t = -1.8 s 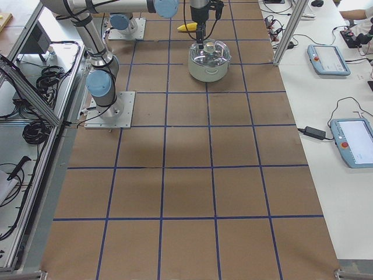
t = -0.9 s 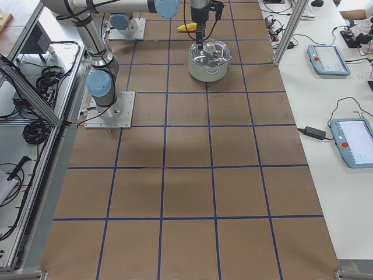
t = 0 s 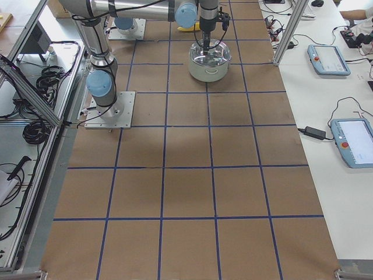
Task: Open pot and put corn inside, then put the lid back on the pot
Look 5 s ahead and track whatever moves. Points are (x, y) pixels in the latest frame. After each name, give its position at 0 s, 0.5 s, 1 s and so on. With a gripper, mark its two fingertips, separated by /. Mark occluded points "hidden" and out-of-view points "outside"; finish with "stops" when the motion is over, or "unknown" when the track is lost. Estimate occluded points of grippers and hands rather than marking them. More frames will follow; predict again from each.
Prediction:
robot's left gripper: (192, 5)/(193, 12) (190, 12)/(191, 19) (191, 18)/(194, 25) (192, 20)/(194, 27) (194, 24)/(195, 29) (196, 23)/(197, 25) (196, 17)/(197, 19) (198, 8)/(198, 10) (198, 3)/(199, 5) stops
robot's right gripper: (205, 42)/(206, 53) (204, 38)/(206, 49) (207, 36)/(209, 47) (208, 36)/(209, 46) (209, 38)/(210, 48) (211, 40)/(212, 49) (213, 42)/(214, 50) stops

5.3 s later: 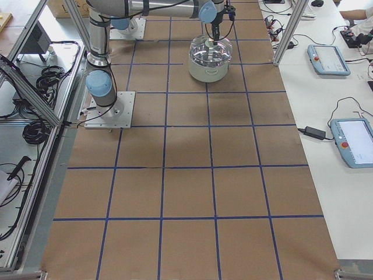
glass pot lid: (211, 47) (207, 44) (203, 42) (201, 43) (200, 44) (198, 44) (195, 45) (193, 45) (191, 46) (195, 46) (200, 47)
yellow corn cob: hidden hidden (199, 10) (204, 21) (209, 32) (212, 41) (212, 45) (211, 53) (210, 61) stops
robot's left gripper: outside/(199, 1) outside/(203, 0) (206, 11)/(207, 12) (214, 27)/(215, 29) (218, 38)/(219, 39) (218, 42)/(218, 44) (218, 45)/(218, 47) (217, 40)/(218, 48) (215, 32)/(215, 41) (203, 9)/(204, 16) outside/(200, 0)
robot's right gripper: (215, 40)/(216, 45) (217, 35)/(218, 40) (207, 34)/(208, 39) (202, 35)/(203, 40) (204, 35)/(205, 40) (200, 36)/(202, 41) (198, 35)/(199, 40) (195, 37)/(197, 42) (194, 37)/(196, 42) (196, 37)/(198, 42) (203, 37)/(204, 42)

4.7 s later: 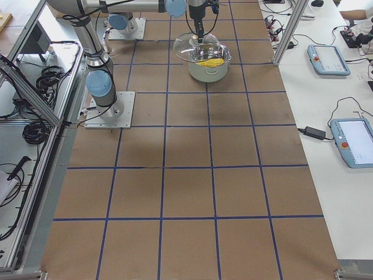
glass pot lid: (196, 47) (202, 48) (208, 49) stops
robot's left gripper: (199, 1)/(201, 8) outside outside outside outside stops
robot's right gripper: (199, 38)/(200, 43) (207, 39)/(208, 44) (214, 41)/(216, 46) (215, 43)/(217, 48) (213, 44)/(215, 49) (211, 45)/(213, 49) (211, 45)/(212, 50) (212, 44)/(213, 49) (212, 45)/(214, 50) (214, 44)/(216, 48) (213, 40)/(217, 49)

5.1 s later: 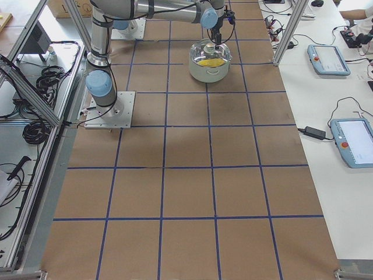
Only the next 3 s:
robot's right gripper: (214, 40)/(217, 49) (222, 41)/(223, 52) (213, 46)/(212, 57) (198, 40)/(195, 52) (198, 42)/(195, 53) (202, 41)/(200, 53) (209, 41)/(207, 53)

